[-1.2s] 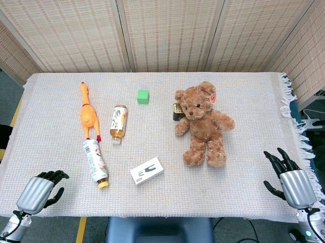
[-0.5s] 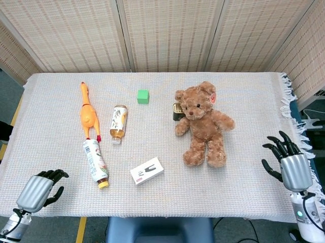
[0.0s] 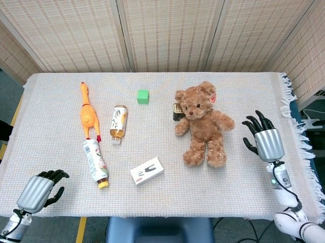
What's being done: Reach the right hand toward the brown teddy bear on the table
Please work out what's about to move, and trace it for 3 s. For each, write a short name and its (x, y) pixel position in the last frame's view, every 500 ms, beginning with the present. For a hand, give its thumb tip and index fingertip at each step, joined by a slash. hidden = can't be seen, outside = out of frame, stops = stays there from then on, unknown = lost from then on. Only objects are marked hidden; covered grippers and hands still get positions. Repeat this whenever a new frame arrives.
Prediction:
right robot hand: (244, 139)/(243, 123) (232, 133)/(230, 118) (226, 131)/(225, 118) (230, 128)/(230, 116) (228, 130)/(228, 118) stops

